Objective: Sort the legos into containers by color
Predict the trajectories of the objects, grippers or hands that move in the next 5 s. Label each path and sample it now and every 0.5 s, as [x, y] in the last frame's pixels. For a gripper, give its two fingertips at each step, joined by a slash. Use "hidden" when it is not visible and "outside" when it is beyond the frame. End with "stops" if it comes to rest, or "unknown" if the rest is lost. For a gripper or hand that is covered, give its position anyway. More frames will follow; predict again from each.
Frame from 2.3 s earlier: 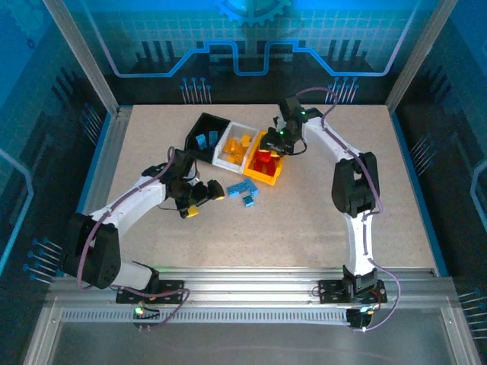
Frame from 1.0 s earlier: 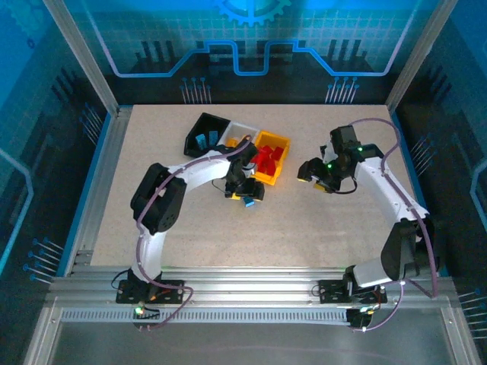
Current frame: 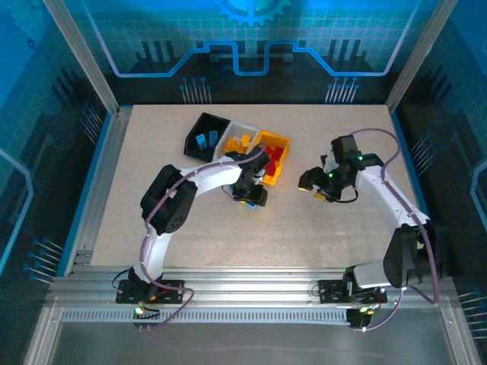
small blue lego brick: [250, 203] [246, 204] [226, 180] [210, 139] [215, 134] hidden [215, 132] stops
long blue lego brick: [237, 188] [238, 187] [238, 186] [238, 186] [238, 186] [238, 186] [237, 187] [235, 188] [232, 184] [224, 159] [215, 134]
robot's left gripper: [247, 203]/[260, 205] [247, 203]/[255, 205] [222, 185]/[230, 184] [200, 129]/[207, 123] [199, 138]/[211, 128] [224, 177]/[241, 180] [229, 183]/[245, 189] [231, 184]/[244, 190] [228, 192]/[235, 194] [204, 172]/[210, 168] [206, 128]/[212, 122]
robot's right gripper: [300, 187]/[314, 195] [301, 188]/[315, 196] [298, 188]/[312, 195] [296, 191]/[311, 199] [293, 202]/[308, 209] [281, 197]/[297, 202] [288, 199]/[304, 203] [294, 202]/[311, 206] [291, 198]/[307, 202] [285, 198]/[300, 202] [292, 216]/[307, 221]

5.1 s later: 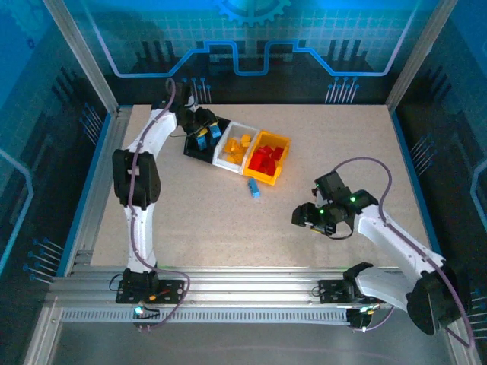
long blue lego brick: [253, 188] [253, 188] [253, 188] [253, 188] [253, 189] [250, 190] [240, 189] [225, 171] [209, 144] stops
robot's left gripper: [206, 130]/[214, 123] [201, 136]/[217, 126] [230, 191]/[255, 189] [241, 199]/[263, 195] [244, 198]/[261, 196] [247, 198]/[253, 197] [238, 201]/[243, 200] [215, 163]/[220, 162] [203, 136]/[207, 135] [205, 140]/[210, 139] [206, 144]/[211, 143]
robot's right gripper: [295, 222]/[310, 228] [298, 229]/[313, 235] [299, 227]/[315, 233] [297, 226]/[312, 232] [298, 229]/[313, 235] [296, 230]/[311, 235] [294, 230]/[308, 236] [290, 226]/[305, 232] [293, 227]/[308, 233] [297, 228]/[312, 235] [298, 230]/[313, 238]

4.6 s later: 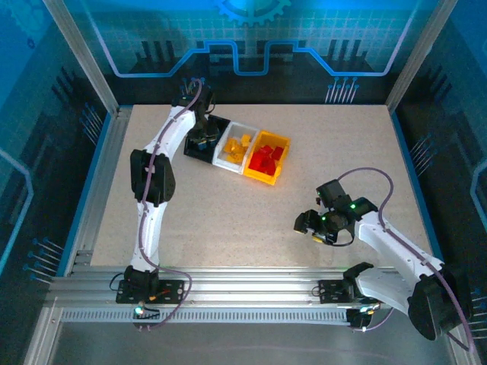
robot's left gripper: [205, 141]/[210, 140] [206, 144]/[211, 143] [202, 144]/[213, 141] [190, 135]/[215, 126] [169, 151]/[196, 142] [165, 178]/[191, 173] [148, 178]/[176, 175] [153, 172]/[180, 171] [162, 169]/[187, 170] stops
robot's right gripper: [297, 229]/[312, 237] [298, 231]/[313, 238] [299, 232]/[314, 240] [300, 215]/[316, 221] [311, 182]/[335, 182] [319, 175]/[345, 174] [317, 172]/[342, 170] [315, 171]/[341, 167] stops

